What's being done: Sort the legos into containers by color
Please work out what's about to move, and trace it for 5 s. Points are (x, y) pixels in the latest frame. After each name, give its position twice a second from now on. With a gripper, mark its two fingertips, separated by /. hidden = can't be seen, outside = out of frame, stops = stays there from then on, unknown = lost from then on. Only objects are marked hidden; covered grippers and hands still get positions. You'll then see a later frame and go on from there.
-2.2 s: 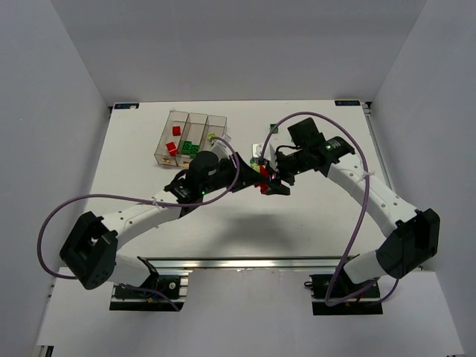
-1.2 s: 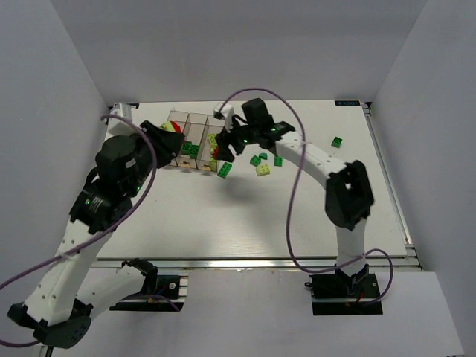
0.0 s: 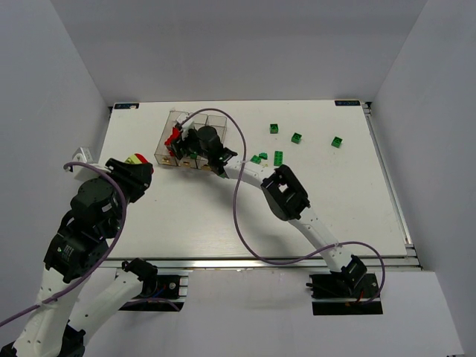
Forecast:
red lego brick: (173, 138) (172, 148) (172, 148) (172, 148) (172, 148) (172, 148) (172, 148) (172, 148) (172, 148) hidden (172, 148)
rounded red lego piece: (144, 162) (146, 163) (169, 161) (220, 171) (230, 169) stops
small lime lego brick: (134, 161) (137, 162) (160, 160) (212, 167) (222, 164) stops
robot's left gripper: (143, 169)/(150, 162) (146, 170)/(153, 164) (171, 166)/(178, 161) (220, 173)/(225, 175) (229, 171)/(233, 175) (232, 171)/(235, 176) (233, 171)/(236, 175) (232, 170)/(235, 174) (232, 170)/(236, 174) (214, 161)/(226, 171) (219, 164)/(230, 171)
robot's right gripper: (168, 146)/(178, 134) (166, 148)/(179, 132) (189, 136)/(199, 117) (253, 143)/(256, 133) (251, 162)/(245, 153) (238, 167)/(232, 157) (234, 170)/(228, 160) (232, 170)/(228, 163) stops

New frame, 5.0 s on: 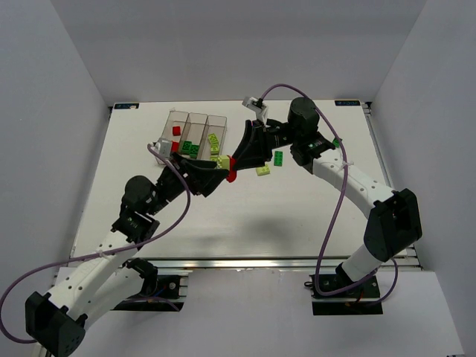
rounded red lego piece: (232, 170) (232, 172) (232, 173) (231, 171) (218, 154) (194, 146) (165, 131) (167, 132) (169, 142) (167, 146) hidden
small lime lego brick: (223, 163) (224, 163) (225, 164) (221, 163) (192, 155) (155, 148) (139, 161) (132, 168) (130, 171) (154, 165) (198, 155)
robot's left gripper: (217, 162)/(228, 170) (220, 161)/(228, 167) (226, 163)/(230, 167) (225, 165)/(228, 168) (197, 159)/(203, 161) (152, 150)/(159, 148) (139, 164)/(145, 160) (134, 171)/(140, 167) (133, 173)/(139, 169) (159, 168)/(165, 164) (201, 157)/(208, 152)
robot's right gripper: (230, 167)/(228, 163) (231, 169)/(228, 165) (231, 170)/(228, 166) (231, 171)/(228, 167) (230, 168)/(228, 163) (189, 148)/(193, 142) (164, 133)/(170, 127) (164, 137)/(170, 132) (160, 147)/(172, 133) (194, 110)/(194, 110) (263, 124)/(268, 116)

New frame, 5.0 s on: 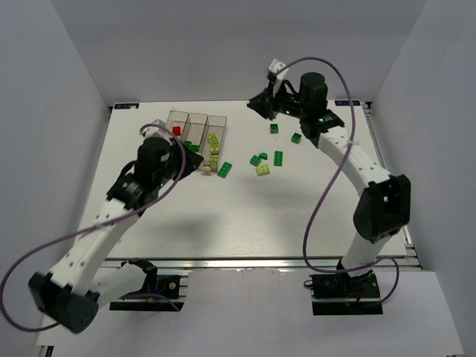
small lime lego brick: (198, 155) hidden hidden (213, 147) (210, 155) hidden hidden hidden (210, 155) stops
robot's left gripper: (193, 162)/(201, 157) (210, 143)/(217, 140) (207, 146)/(215, 144) (205, 140)/(219, 137) (218, 149)/(239, 147) (207, 150)/(229, 148) (200, 155)/(221, 149) (195, 160)/(214, 150) (191, 163)/(210, 153) stops
robot's right gripper: (246, 104)/(248, 101) (287, 137)/(295, 127) (287, 145)/(296, 133) (294, 148)/(306, 137) (328, 157)/(345, 155) (340, 149)/(359, 151) (332, 138)/(351, 143) (333, 136)/(348, 141) (331, 136)/(343, 140) (330, 138)/(342, 141) (331, 141)/(340, 144)

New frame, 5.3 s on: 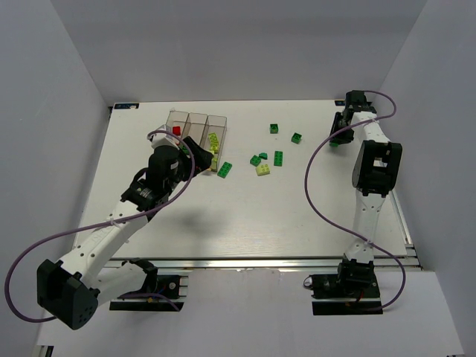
square green lego brick: (335, 142) (313, 129) (235, 134) (197, 144) (185, 149) (185, 152) stops
robot's left gripper: (191, 164)/(211, 154) (184, 160)/(203, 149) (165, 160)/(183, 149) (155, 166)/(173, 154) (151, 175)/(168, 162) (162, 179)/(179, 167) (184, 193)/(199, 187) (173, 193)/(194, 184) (169, 198)/(189, 188) (168, 200)/(189, 190) (172, 199)/(194, 191)
robot's right gripper: (332, 142)/(339, 143) (313, 131)/(320, 131) (229, 136)/(231, 130) (187, 152)/(189, 146) (184, 143)/(188, 137) (188, 145)/(192, 138) (234, 121)/(234, 121) (239, 155)/(239, 155) (230, 160)/(230, 160) (231, 160)/(231, 160) (226, 171)/(226, 171)

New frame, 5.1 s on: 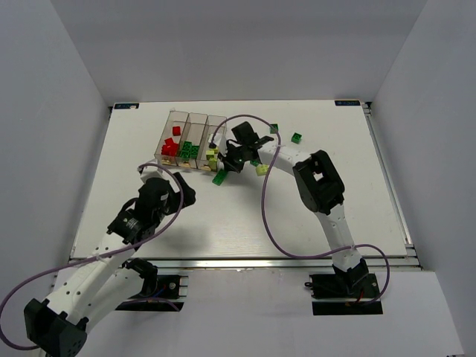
long green lego brick: (220, 177) (214, 186) hidden hidden (214, 187) (217, 188) hidden hidden (193, 137) (192, 136) hidden
robot's left gripper: (172, 199)/(193, 191) (183, 199)/(205, 197) (201, 183)/(220, 189) (208, 179)/(224, 189) (212, 181)/(224, 189) (218, 184)/(224, 188) (219, 168)/(226, 171) (195, 129)/(203, 128) (187, 133)/(198, 132) (188, 132)/(203, 131) (250, 143)/(264, 148)
robot's right gripper: (226, 170)/(226, 170) (223, 178)/(223, 178) (254, 153)/(261, 139) (260, 162)/(266, 147) (262, 162)/(268, 148) (264, 163)/(270, 149) (268, 159)/(270, 155) (270, 160)/(271, 159) (273, 162)/(276, 157) (273, 165)/(283, 151) (294, 159)/(304, 147)

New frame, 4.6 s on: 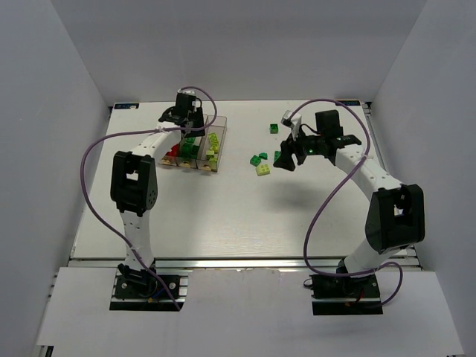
wide lime lego brick: (263, 170) (263, 170) (263, 170) (263, 170) (263, 170) (259, 170) (256, 171) hidden (214, 138) (215, 142) (216, 144)
robot's left gripper: (185, 133)/(200, 132) (242, 137)/(257, 142) (270, 155)/(282, 163) (270, 160)/(282, 168) (264, 162)/(275, 172) (260, 163)/(269, 171) (258, 167)/(264, 172) (240, 136)/(248, 137) (210, 133)/(218, 133) (204, 136)/(218, 135) (198, 132)/(219, 130)
robot's right gripper: (273, 164)/(281, 153) (290, 159)/(301, 147) (305, 162)/(314, 149) (307, 163)/(316, 152) (307, 164)/(316, 153) (307, 164)/(315, 153) (306, 164)/(315, 153) (309, 162)/(312, 158) (307, 162)/(309, 159) (305, 164)/(310, 158) (299, 164)/(310, 153)

